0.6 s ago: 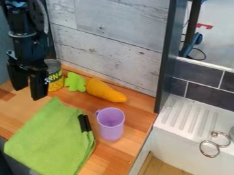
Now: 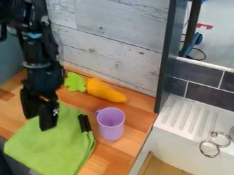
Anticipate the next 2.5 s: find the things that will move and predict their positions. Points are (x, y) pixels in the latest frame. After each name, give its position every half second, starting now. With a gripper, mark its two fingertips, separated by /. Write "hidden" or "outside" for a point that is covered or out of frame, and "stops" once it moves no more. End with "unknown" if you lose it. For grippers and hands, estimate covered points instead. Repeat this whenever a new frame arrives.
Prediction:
green cloth: (52, 140) (52, 140) (49, 136) (34, 127) (19, 118) (16, 116)
black robot gripper: (31, 117)/(48, 129) (45, 132)/(60, 145) (48, 133)/(63, 145) (31, 123)/(46, 135) (14, 113)/(29, 124) (12, 100)/(27, 111)

